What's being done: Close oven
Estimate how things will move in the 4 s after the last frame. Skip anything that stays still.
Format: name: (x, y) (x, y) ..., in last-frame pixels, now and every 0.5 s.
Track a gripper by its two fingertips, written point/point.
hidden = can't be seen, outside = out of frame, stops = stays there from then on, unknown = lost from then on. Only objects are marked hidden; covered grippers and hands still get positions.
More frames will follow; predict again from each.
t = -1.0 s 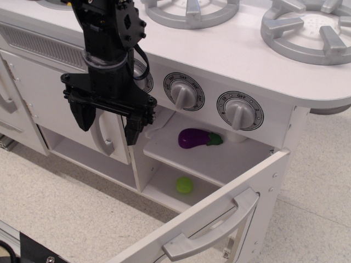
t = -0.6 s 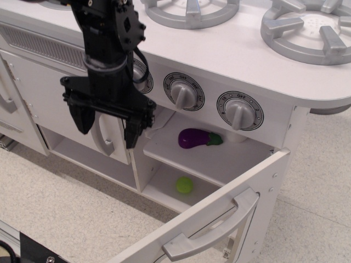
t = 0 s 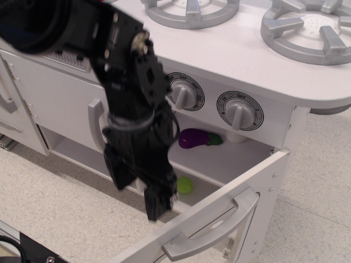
white oven door with window and gray handle: (213, 239) (213, 239) (200, 230) (186, 213) (186, 213) (186, 213) (186, 212) (189, 191) (195, 177)
black robot gripper: (120, 189)/(153, 220) (124, 223)/(152, 256) (111, 207)/(137, 241) (107, 167)/(139, 194) (86, 182)/(119, 217) (95, 227)/(136, 252) (115, 225)/(156, 239) (128, 189)/(168, 199) (142, 168)/(182, 176)

